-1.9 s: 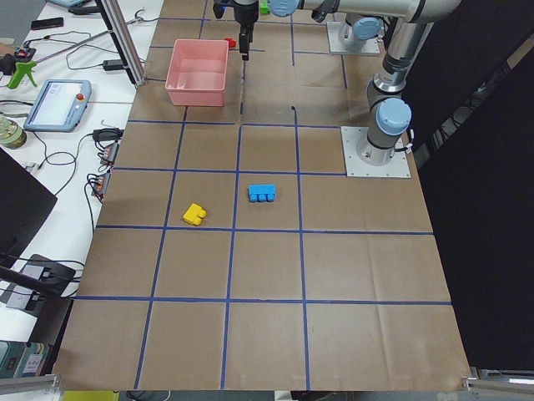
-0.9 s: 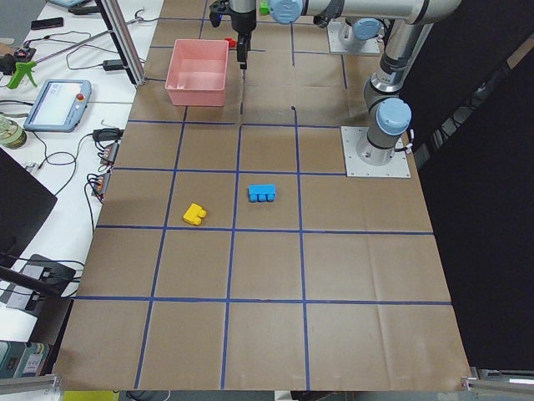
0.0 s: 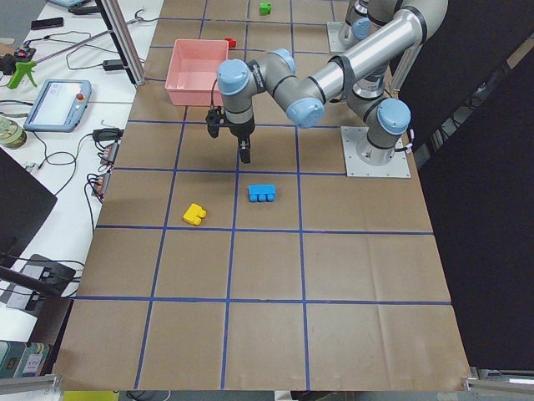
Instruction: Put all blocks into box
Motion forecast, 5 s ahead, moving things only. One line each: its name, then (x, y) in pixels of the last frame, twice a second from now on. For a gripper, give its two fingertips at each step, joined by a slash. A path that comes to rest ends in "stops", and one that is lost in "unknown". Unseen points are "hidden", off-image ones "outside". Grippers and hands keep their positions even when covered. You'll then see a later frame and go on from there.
blue block: (262, 193) (261, 193) (261, 193) (260, 193) (245, 158) (226, 115) (208, 75) (207, 81) (207, 85) hidden (207, 85)
left gripper: (246, 163)/(245, 150) (249, 176)/(249, 162) (252, 189)/(252, 174) (256, 203)/(256, 186) (238, 167)/(240, 153) (216, 122)/(221, 111) (194, 78)/(203, 70) (187, 81)/(198, 70) (181, 100)/(193, 86) (183, 161)/(186, 147) (181, 193)/(185, 179)

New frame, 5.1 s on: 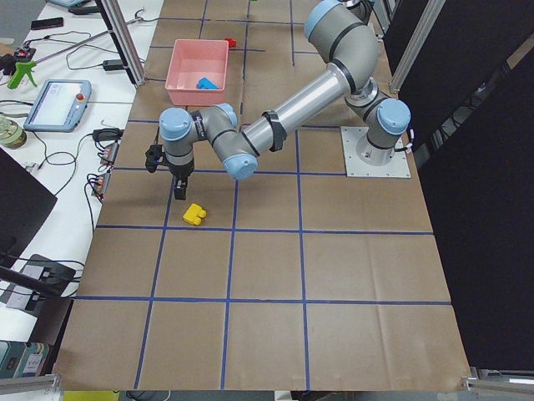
left gripper: (180, 199)/(184, 184) (180, 204)/(192, 193) (179, 210)/(199, 201) (179, 215)/(206, 210) (176, 211)/(205, 211) (174, 204)/(204, 210) (179, 202)/(207, 211) (183, 208)/(210, 215) (185, 211)/(211, 217) (187, 212)/(208, 218) (187, 205)/(206, 210)

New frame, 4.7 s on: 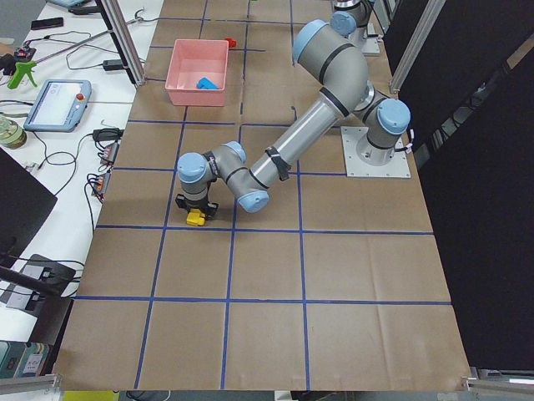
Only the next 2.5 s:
yellow block: (196, 217) (195, 203) (193, 189) (193, 182) stops
left gripper: (188, 213)/(207, 219) (186, 198)/(205, 203) (184, 183)/(204, 186) (184, 170)/(206, 171) (187, 157)/(213, 157) (189, 150)/(216, 149)

